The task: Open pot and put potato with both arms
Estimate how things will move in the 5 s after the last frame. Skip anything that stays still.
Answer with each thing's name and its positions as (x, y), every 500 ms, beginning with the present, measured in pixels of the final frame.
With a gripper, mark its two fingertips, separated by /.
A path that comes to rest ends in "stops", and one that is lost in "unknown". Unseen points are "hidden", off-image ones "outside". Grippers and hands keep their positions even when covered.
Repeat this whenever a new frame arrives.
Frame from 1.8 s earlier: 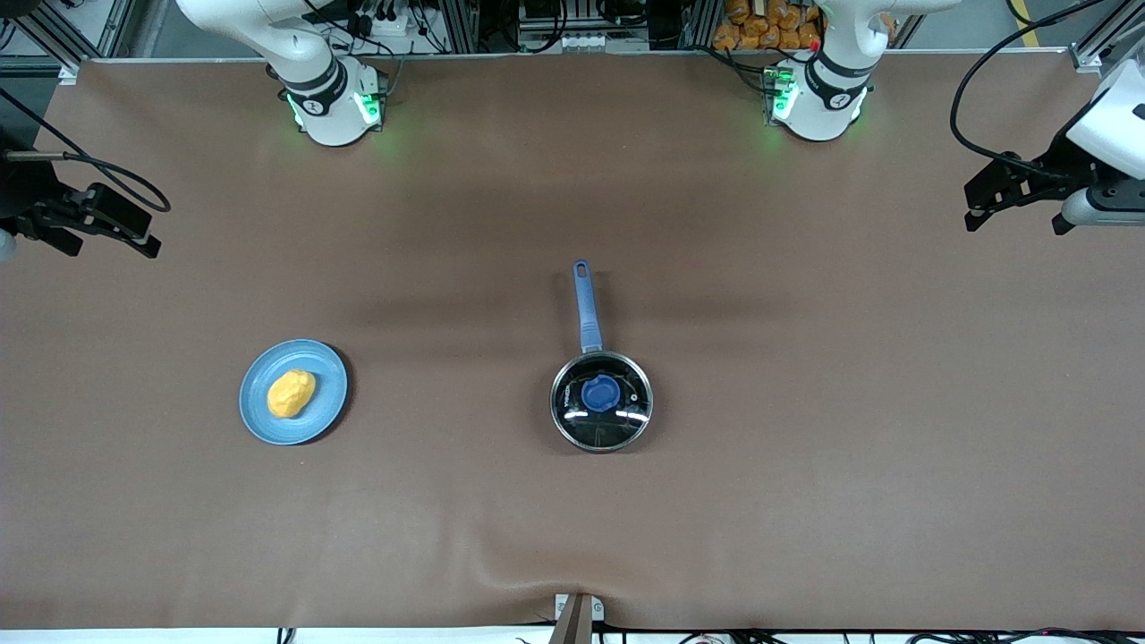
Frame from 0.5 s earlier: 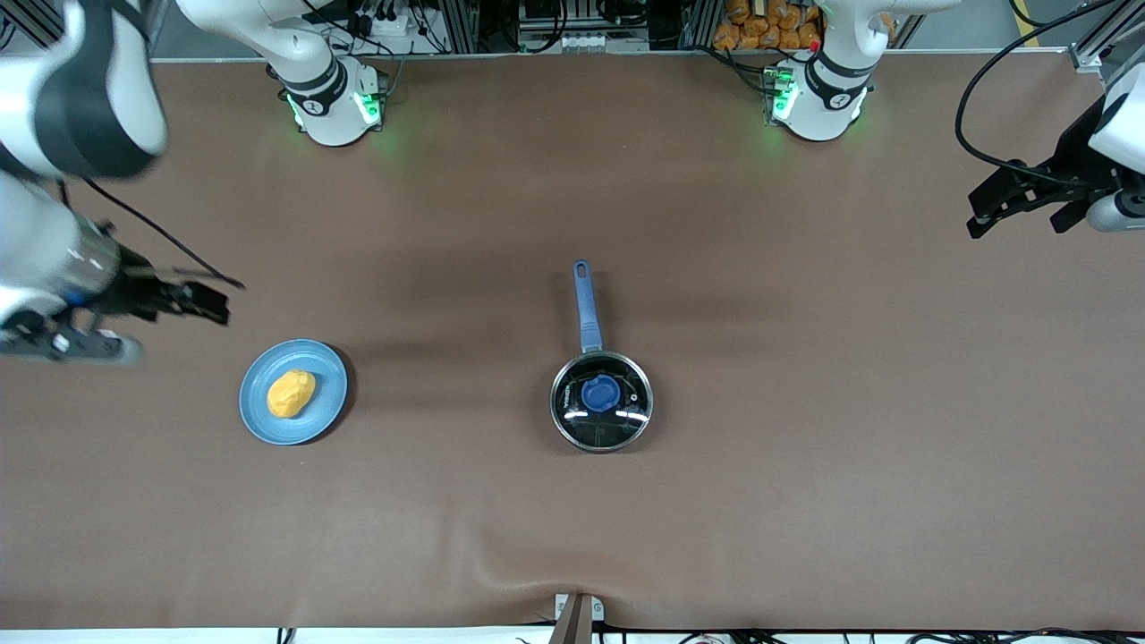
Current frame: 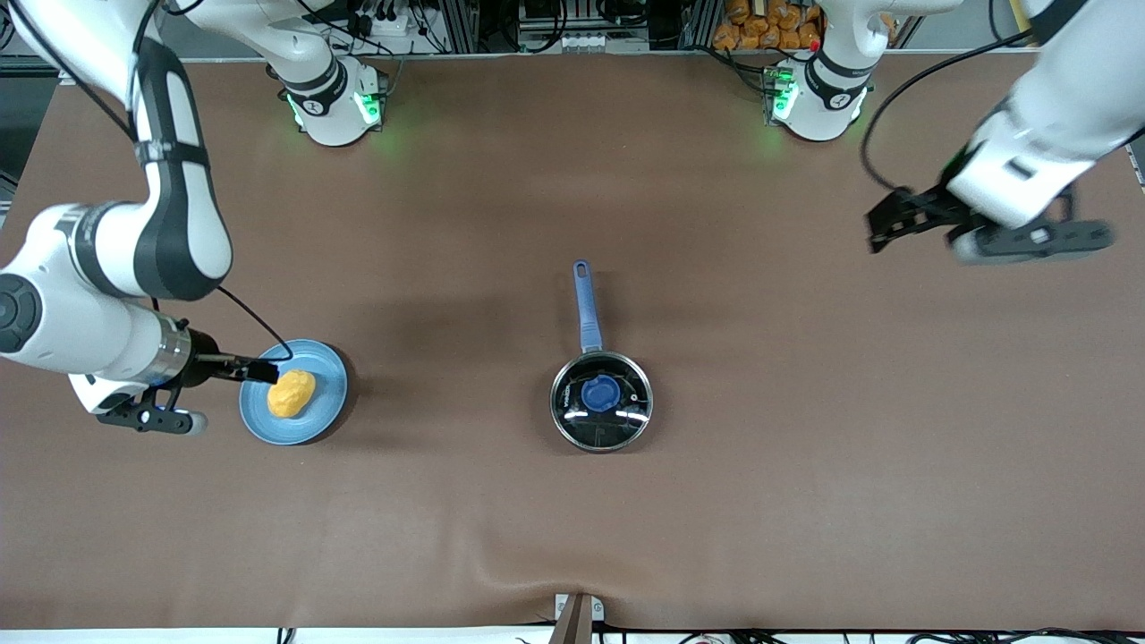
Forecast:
yellow potato: (290, 394) (290, 394) (290, 394) (290, 394) (290, 396) (294, 401) (311, 404) (361, 399) (409, 392) (471, 384) (541, 388)
glass lid with blue knob: (601, 401) (601, 401) (601, 401) (601, 401) (601, 401) (601, 401) (601, 401) (603, 402) (644, 403) (739, 384) (816, 361)
robot's left gripper: (874, 248)/(945, 244) (761, 310)/(825, 301) (666, 348)/(725, 334) (620, 370)/(674, 358) (586, 384)/(638, 374) (577, 393)/(628, 384) (577, 402)/(627, 392) (583, 405)/(614, 396) (596, 417)/(630, 406) (726, 394)/(761, 382) (800, 369)/(832, 360)
robot's right gripper: (220, 371)/(273, 378) (234, 389)/(280, 400) (255, 387)/(297, 400) (267, 388)/(308, 400) (277, 392)/(305, 400) (280, 399)/(306, 405) (292, 401)/(319, 406) (357, 392)/(385, 399) (401, 387)/(429, 393) (451, 377)/(482, 382) (532, 383)/(563, 384)

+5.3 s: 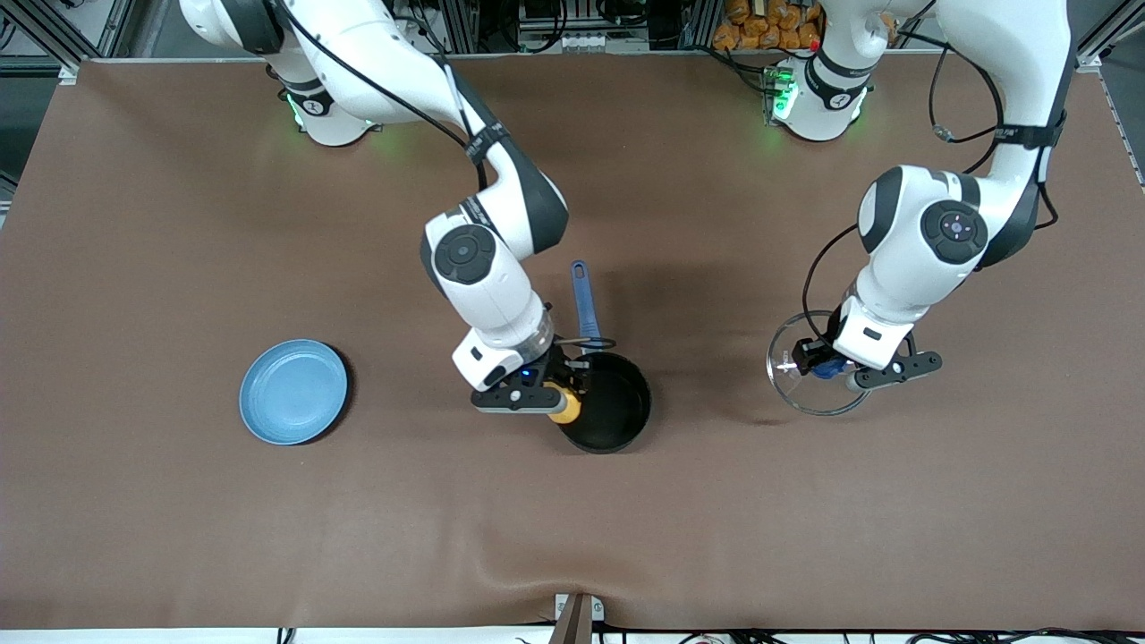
yellow potato: (562, 399) (577, 402) (592, 405) (607, 408) stops
glass lid with blue knob: (821, 363) (814, 375) (808, 386) (801, 397) stops
robot's left gripper: (804, 372)/(835, 363) (804, 395)/(832, 388) (795, 396)/(834, 389) (806, 394)/(854, 385) (891, 351)/(952, 341) (946, 290)/(1018, 280) (977, 249)/(1058, 239) (983, 230)/(1060, 227) (978, 239)/(1051, 235) stops
robot's right gripper: (548, 398)/(580, 397) (576, 410)/(606, 406) (588, 410)/(617, 406) (591, 410)/(619, 405) (584, 412)/(624, 405) (582, 408)/(630, 400) (475, 395)/(534, 396) (295, 375)/(361, 385) (203, 338)/(269, 349) (170, 306)/(232, 313) (146, 297)/(209, 305)

